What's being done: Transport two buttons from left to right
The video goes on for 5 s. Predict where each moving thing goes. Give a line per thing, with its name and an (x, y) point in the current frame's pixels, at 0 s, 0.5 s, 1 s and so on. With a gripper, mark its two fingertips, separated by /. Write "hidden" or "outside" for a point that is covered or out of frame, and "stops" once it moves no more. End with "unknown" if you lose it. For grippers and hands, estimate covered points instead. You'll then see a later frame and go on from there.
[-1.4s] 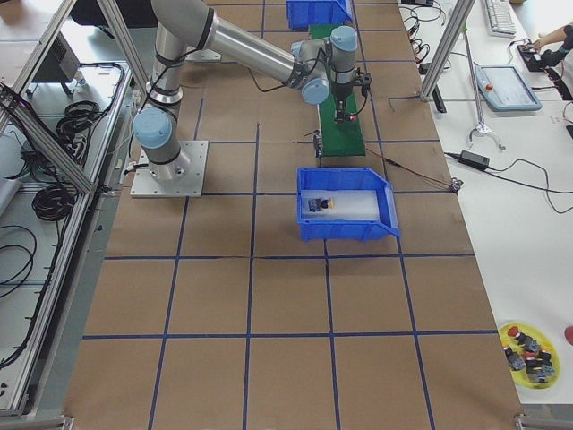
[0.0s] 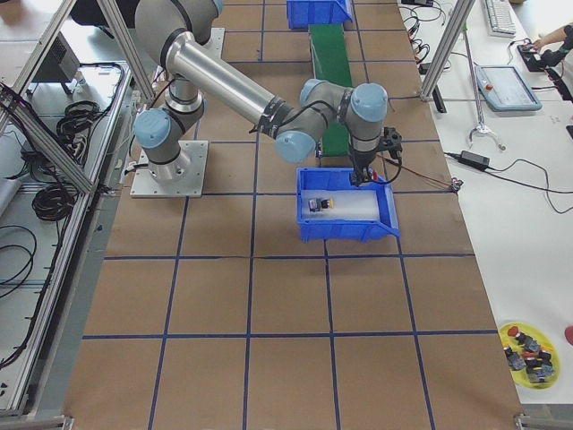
red-capped black push button: (363, 177) (358, 189) (354, 200) (352, 208) stops
robot's right gripper: (358, 175)/(360, 186) (353, 191)/(355, 202) (347, 202)/(348, 212) (347, 204)/(349, 214) (350, 199)/(353, 215) (352, 190)/(356, 214) (362, 174)/(368, 198) (349, 128)/(355, 152) (339, 74)/(343, 96) (316, 49)/(319, 67) (308, 48)/(310, 67)

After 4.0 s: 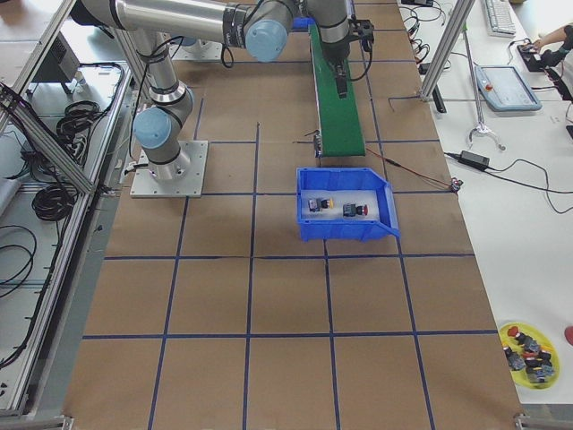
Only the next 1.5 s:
robot's right gripper: (339, 73)/(342, 94) (316, 49)/(318, 67) (308, 48)/(310, 67) (309, 51)/(310, 69)

